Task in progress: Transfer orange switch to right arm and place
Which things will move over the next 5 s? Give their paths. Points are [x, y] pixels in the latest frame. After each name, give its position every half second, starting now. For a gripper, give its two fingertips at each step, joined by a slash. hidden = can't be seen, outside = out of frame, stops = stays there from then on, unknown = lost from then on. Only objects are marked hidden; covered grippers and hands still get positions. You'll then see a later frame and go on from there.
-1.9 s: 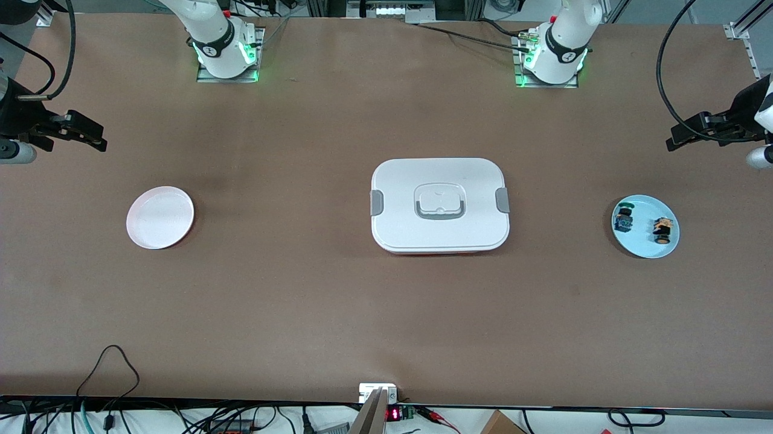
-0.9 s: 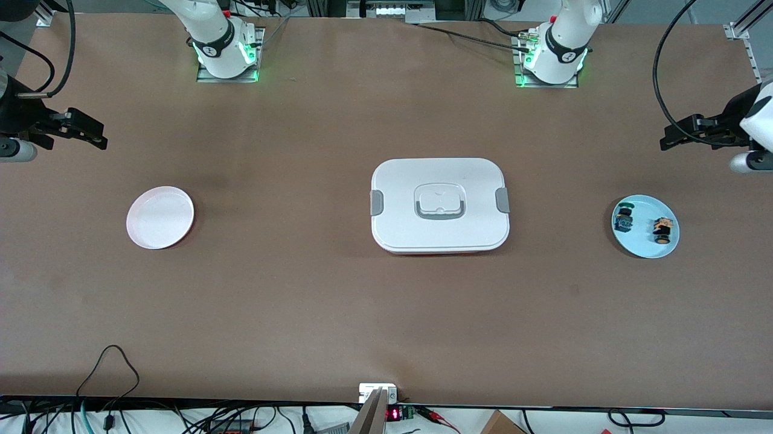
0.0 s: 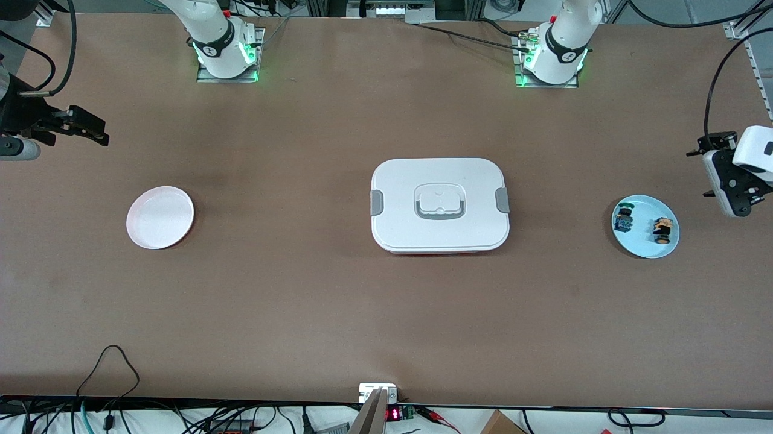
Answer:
orange and black switch: [662, 230] [662, 230] [662, 230] [662, 230] [662, 230] [662, 230] [671, 226] [682, 222] [692, 217] [673, 192] [610, 169]
robot's left gripper: [690, 156]/[706, 193] [685, 188]/[694, 221] [672, 205]/[672, 234] [671, 207]/[670, 235] [670, 215]/[670, 244] [667, 218]/[668, 247] [665, 222]/[665, 244] [666, 227]/[666, 249] [695, 206]/[695, 233] [687, 174]/[685, 205] [612, 150]/[606, 183]

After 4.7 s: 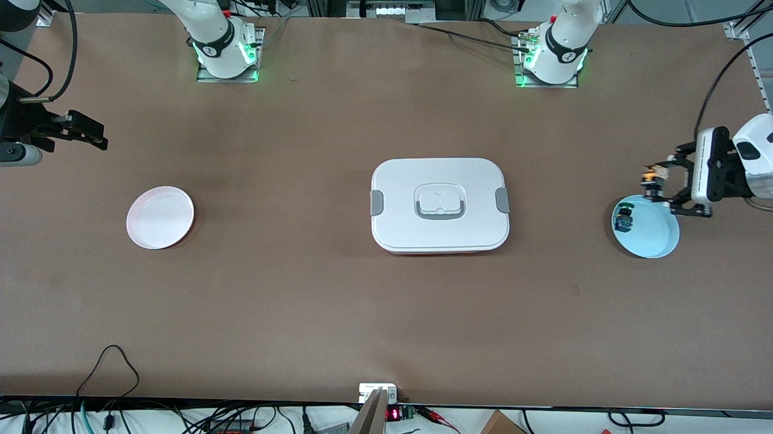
orange and black switch: [653, 183] [577, 157] [500, 131] [464, 115] [454, 113] [427, 108] [424, 109] [425, 112] stops
robot's left gripper: [655, 167]/[652, 198] [579, 137]/[570, 172] [500, 113]/[490, 152] [462, 94]/[456, 132] [454, 95]/[450, 132] [425, 93]/[422, 128] [422, 94]/[420, 129] stops
robot's right gripper: [55, 147]/[103, 146] [55, 147]/[103, 146] [74, 148]/[118, 145] [146, 138]/[171, 125] [220, 136]/[223, 119] [297, 129]/[300, 111] [359, 128]/[363, 116] [397, 116]/[407, 102] [410, 113]/[422, 99] [418, 120]/[430, 98] [419, 123]/[430, 95]

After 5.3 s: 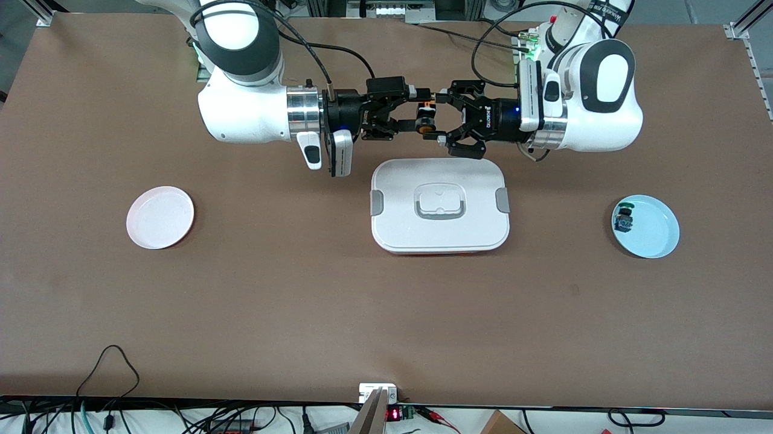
orange and black switch: [426, 116] [426, 116] [426, 116] [426, 116] [426, 115] [426, 115] [426, 115] [418, 117] [384, 127] [318, 139] [260, 141]
robot's left gripper: [424, 100]/[423, 133] [424, 100]/[423, 133] [424, 100]/[423, 133] [424, 100]/[423, 133] [425, 101]/[424, 134] [424, 101]/[423, 134] [446, 108]/[447, 154] [503, 130]/[504, 177] [558, 135]/[554, 181] [603, 146]/[600, 188] [640, 168]/[653, 210]
robot's right gripper: [419, 124]/[430, 96] [417, 129]/[429, 102] [424, 126]/[434, 98] [425, 126]/[435, 97] [431, 123]/[437, 108] [432, 123]/[436, 110] [432, 122]/[437, 108] [425, 126]/[430, 112] [392, 136]/[395, 121] [324, 148]/[326, 134] [264, 148]/[269, 135]

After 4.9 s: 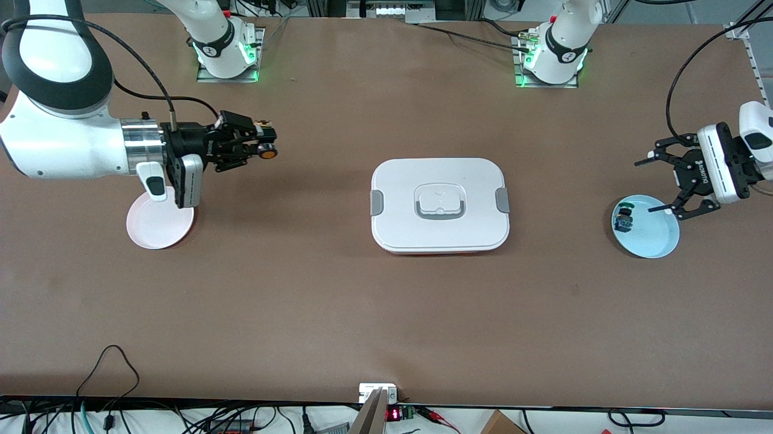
orange and black switch: [266, 140] [215, 151] [168, 170] [150, 194] [149, 208] [154, 214] [160, 216] stops
robot's left gripper: [636, 167]/[648, 208] [684, 173]/[715, 213] [722, 165]/[771, 198] [716, 160]/[765, 179] [695, 153]/[743, 158] [689, 157]/[735, 158] [675, 172]/[718, 173] [684, 167]/[729, 167] [692, 164]/[737, 164] stops
robot's right gripper: [271, 148]/[275, 135] [216, 157]/[223, 144] [157, 175]/[164, 161] [142, 203]/[147, 187] [145, 215]/[146, 201] [150, 223]/[151, 209] [161, 222]/[161, 210] [155, 230]/[156, 206] [135, 242]/[140, 208] [111, 229]/[134, 195] [114, 197]/[148, 177]

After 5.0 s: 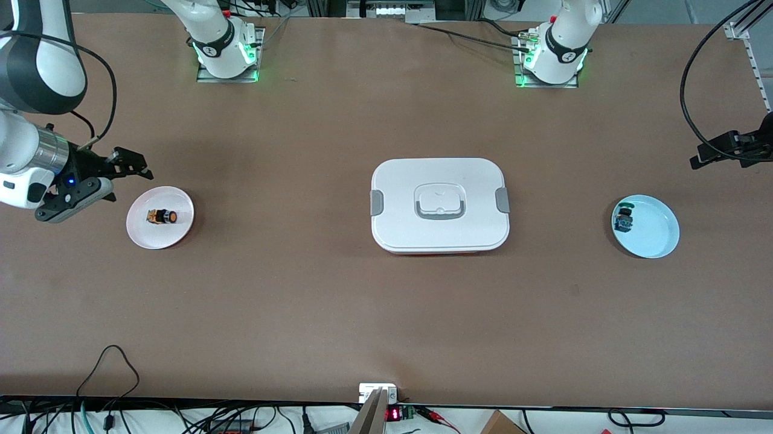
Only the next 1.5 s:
robot's right gripper: [114, 196]/[149, 176] [119, 155]/[159, 148] [47, 162]/[96, 161] [65, 166]/[110, 168]

